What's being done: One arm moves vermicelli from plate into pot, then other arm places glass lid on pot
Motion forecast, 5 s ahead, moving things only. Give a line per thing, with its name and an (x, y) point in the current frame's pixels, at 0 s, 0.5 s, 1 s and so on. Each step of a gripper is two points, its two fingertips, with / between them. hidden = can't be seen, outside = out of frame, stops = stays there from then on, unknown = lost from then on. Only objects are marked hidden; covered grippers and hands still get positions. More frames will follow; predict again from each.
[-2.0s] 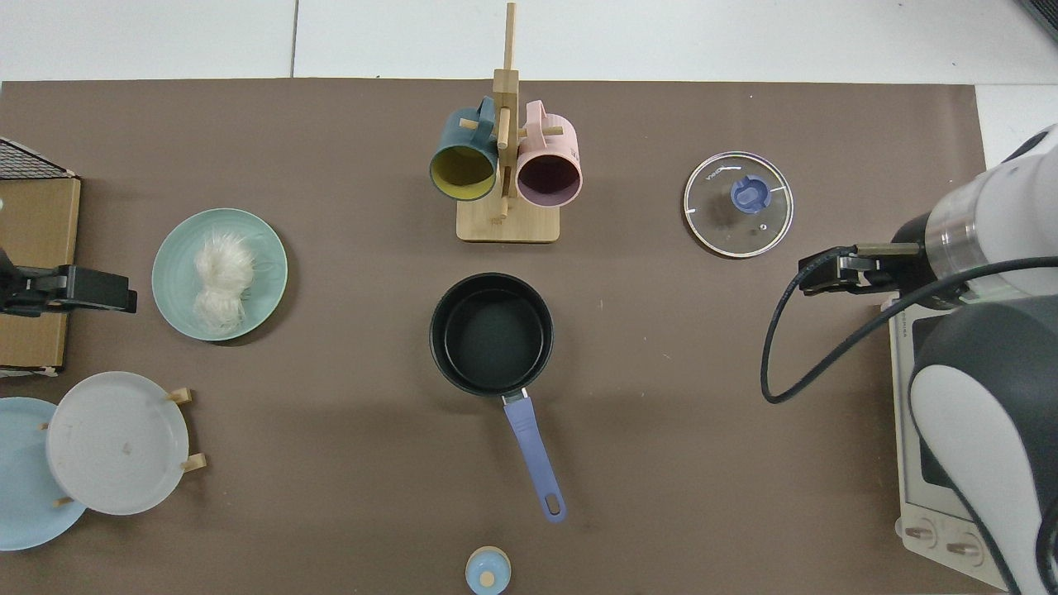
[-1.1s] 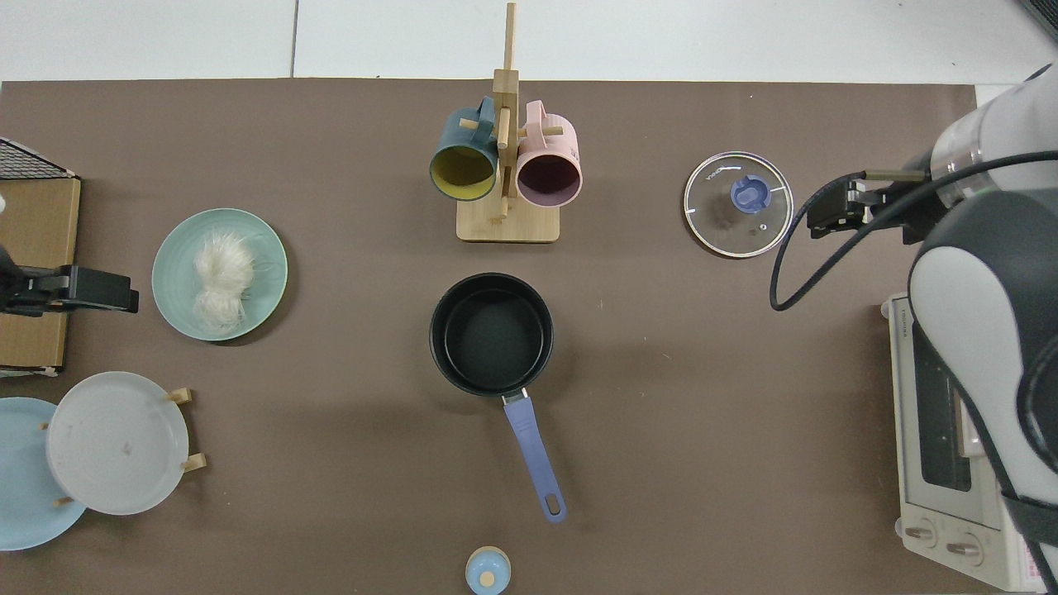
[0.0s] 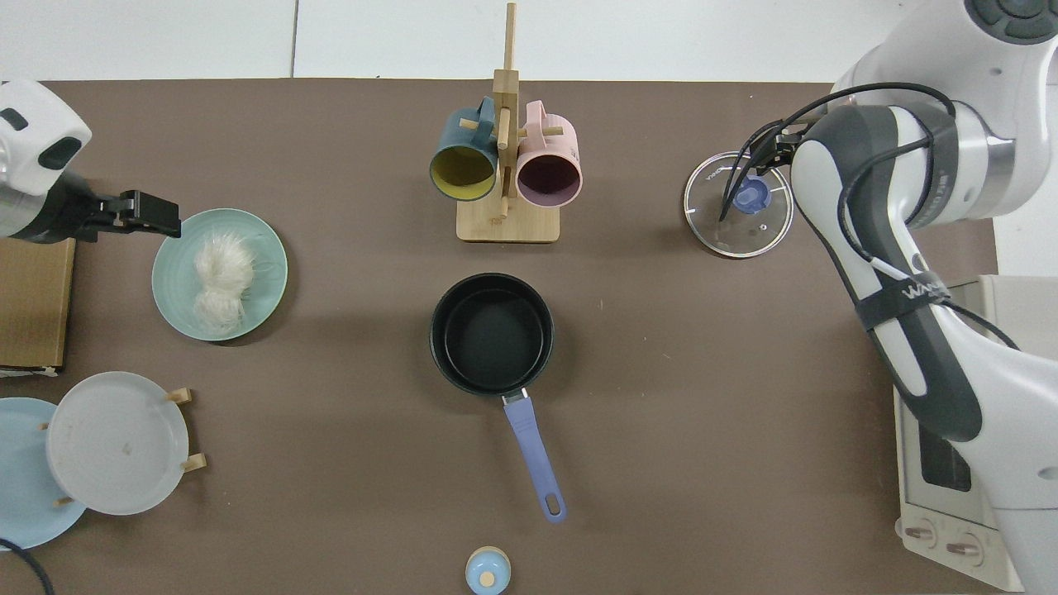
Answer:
white vermicelli bundle: (222, 279) (222, 279) (222, 279) (223, 281) (226, 281) (227, 277) (355, 300) (470, 327) (493, 340) stops
glass lid with blue knob: (737, 205) (737, 205) (737, 205) (737, 205) (737, 205) (736, 205) (739, 203) (754, 203) (776, 222) (811, 282) (823, 304)
robot's left gripper: (178, 206)/(104, 212) (242, 233)/(178, 236) (254, 253)/(193, 257) (252, 257)/(202, 261) (244, 254)/(217, 257) (242, 236)/(218, 242) (400, 255)/(375, 263) (484, 283)/(459, 289) (510, 304)/(487, 310) (507, 319)/(478, 323) (459, 274)/(392, 285)
robot's right gripper: (808, 164)/(746, 170) (788, 174)/(731, 182) (774, 182)/(719, 191) (773, 190)/(719, 201) (772, 188)/(722, 199) (765, 194)/(727, 202) (766, 190)/(727, 199) (785, 190)/(743, 197) (826, 225)/(778, 233) (858, 276)/(806, 284) (868, 298)/(815, 305)

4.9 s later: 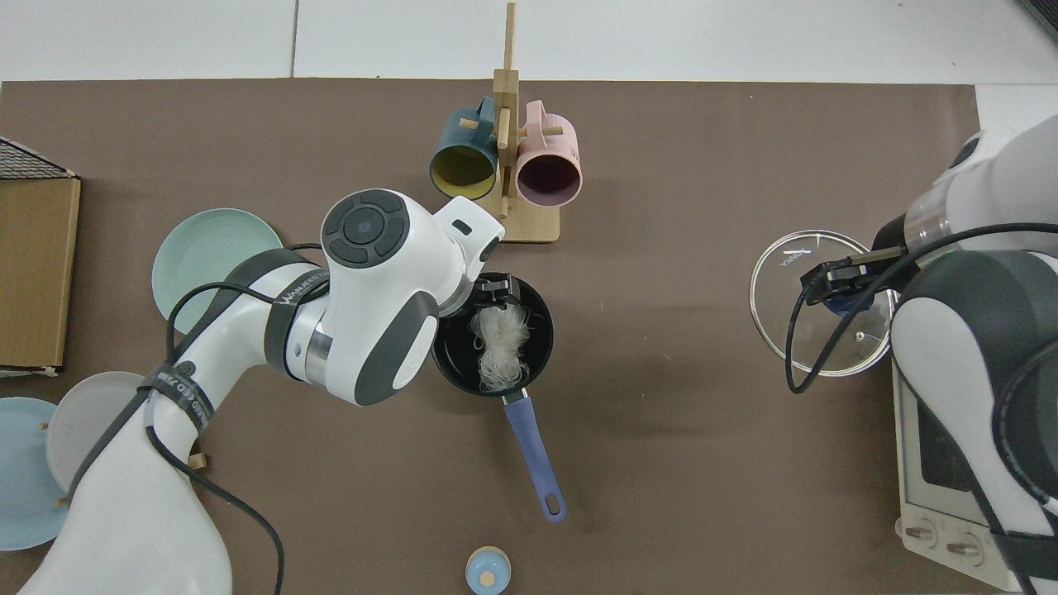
glass lid with blue knob: (823, 302) (822, 311) (719, 319) (570, 333) (505, 340) (488, 335) stops
robot's left gripper: (483, 286)/(420, 296) (381, 262)/(304, 275) (214, 282)/(128, 286) (156, 286)/(73, 287) (172, 288)/(89, 286) stops
robot's right gripper: (867, 295)/(815, 303) (839, 301)/(785, 303) (713, 318)/(658, 315) (594, 327)/(544, 322) (532, 332)/(485, 326) (517, 328)/(470, 321) stops

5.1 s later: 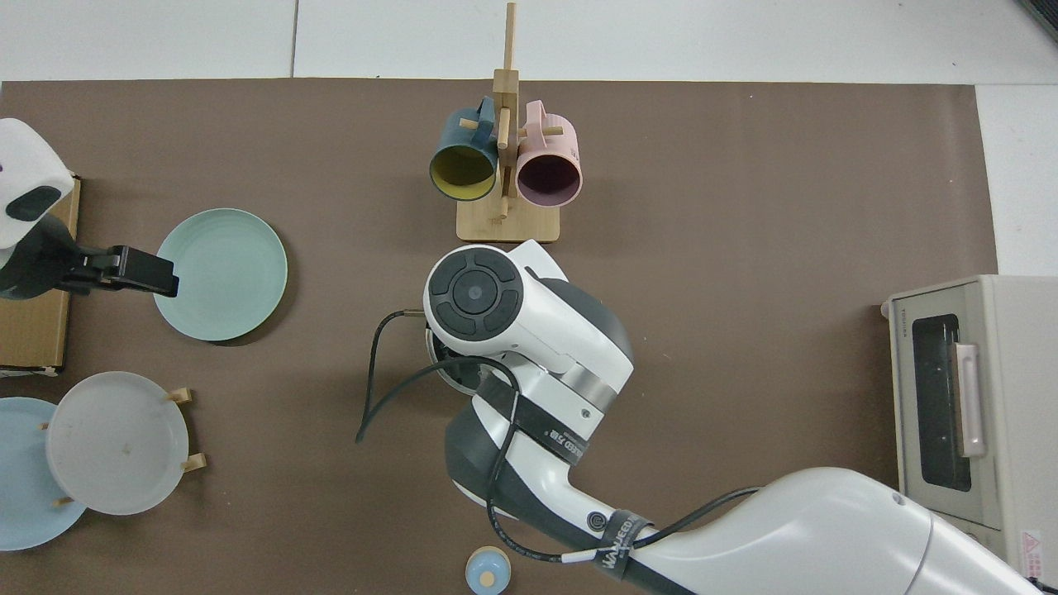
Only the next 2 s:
robot's right gripper: (515, 331)/(471, 326) (519, 332)/(464, 326) (527, 330)/(462, 322) (582, 318)/(505, 310) (786, 282)/(696, 279)

